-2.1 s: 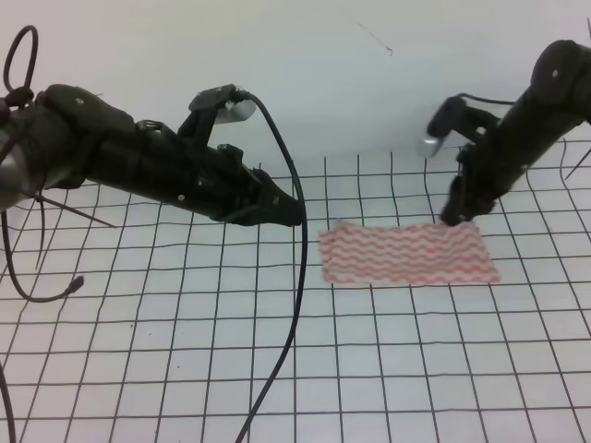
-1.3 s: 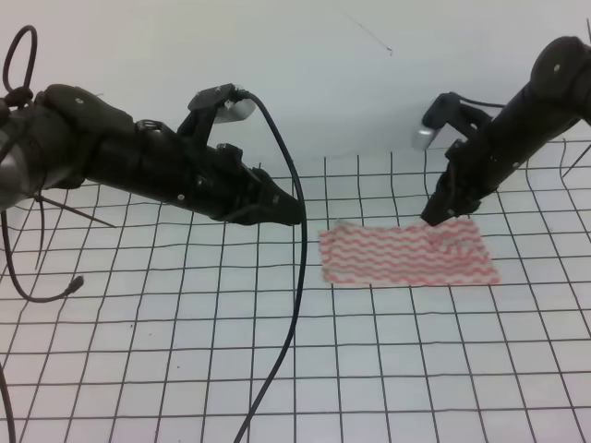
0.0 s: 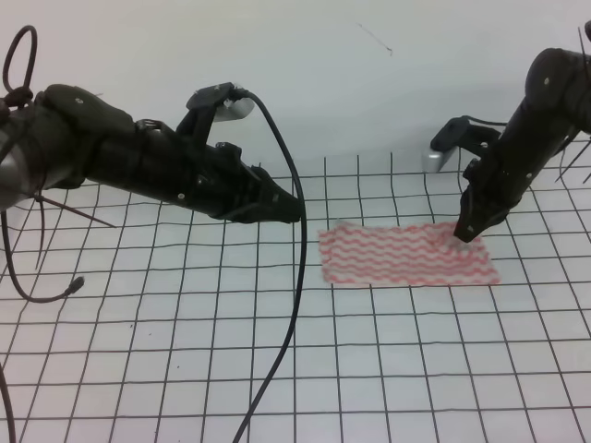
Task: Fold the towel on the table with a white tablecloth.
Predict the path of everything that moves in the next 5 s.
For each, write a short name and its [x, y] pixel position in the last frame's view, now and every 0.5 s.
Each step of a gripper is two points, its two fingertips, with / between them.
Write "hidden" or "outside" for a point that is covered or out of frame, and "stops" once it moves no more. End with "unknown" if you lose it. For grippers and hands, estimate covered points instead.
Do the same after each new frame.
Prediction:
robot's right gripper: [457, 240]/[459, 237] [451, 248]/[464, 231] [448, 249]/[459, 237] [453, 228]/[459, 222] [446, 248]/[466, 233] [447, 245]/[454, 240] [464, 231]/[464, 231] [472, 231]/[472, 231] [470, 223]/[470, 223] [469, 222]/[470, 222] [453, 208]/[468, 192]

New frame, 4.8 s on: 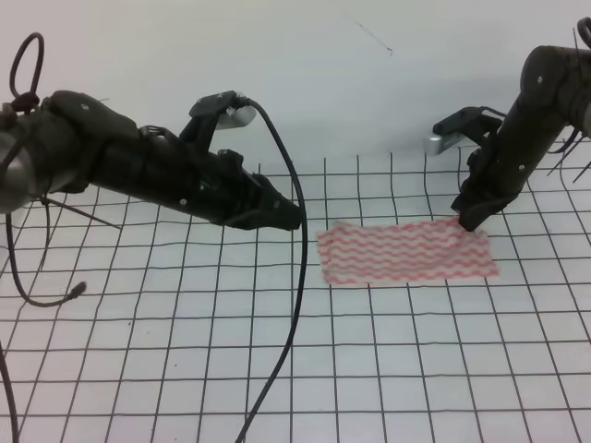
pink zigzag towel: [408, 252] [408, 252] [408, 252] [408, 252] [408, 252] [405, 251] [396, 250] stops
robot's left gripper: [286, 209]/[286, 209] [253, 190]/[254, 190] [210, 167]/[210, 167] [213, 166]/[213, 165] [212, 166]/[213, 166] [212, 165]/[212, 165] [212, 165]/[212, 165] [217, 165]/[218, 165] [254, 164]/[255, 164] [269, 170]/[269, 170] [270, 171]/[271, 171]
robot's right gripper: [464, 222]/[474, 214] [413, 205]/[424, 180] [348, 239]/[355, 210] [343, 246]/[349, 223] [344, 240]/[345, 235] [334, 233]/[334, 232] [320, 239]/[321, 236] [322, 223]/[333, 196] [418, 176]/[439, 163] [452, 223]/[477, 216] [449, 243]/[480, 238]

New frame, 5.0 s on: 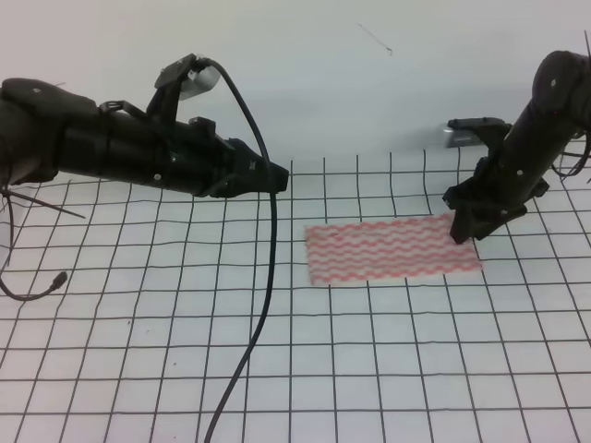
pink zigzag towel: [392, 249] [382, 243] [372, 237] [360, 235] [344, 240] [328, 244] [325, 243] [328, 243] [335, 242] stops
robot's left gripper: [270, 171]/[271, 171] [270, 171]/[271, 171] [271, 172]/[271, 171] [270, 173]/[270, 173] [269, 176]/[270, 176] [270, 178]/[270, 178] [270, 179]/[270, 179] [268, 180]/[268, 180] [261, 188]/[261, 188] [250, 201]/[251, 201] [231, 184]/[231, 184]
robot's right gripper: [449, 243]/[480, 238] [433, 246]/[455, 245] [429, 229]/[434, 229] [378, 224]/[380, 224] [326, 235]/[329, 235] [302, 215]/[319, 214] [340, 209]/[354, 206] [360, 237]/[362, 236] [382, 217]/[383, 217] [374, 237]/[377, 236] [378, 199]/[385, 197]

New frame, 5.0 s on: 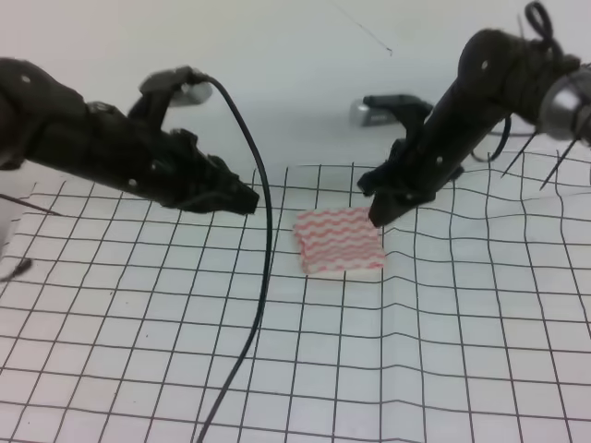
robot's left gripper: [231, 184]/[231, 184] [119, 181]/[119, 181] [70, 274]/[71, 274] [78, 286]/[78, 286] [87, 298]/[87, 298] [72, 309]/[72, 309] outside outside outside stops
robot's right gripper: [378, 199]/[385, 197] outside outside outside outside outside outside outside outside outside outside

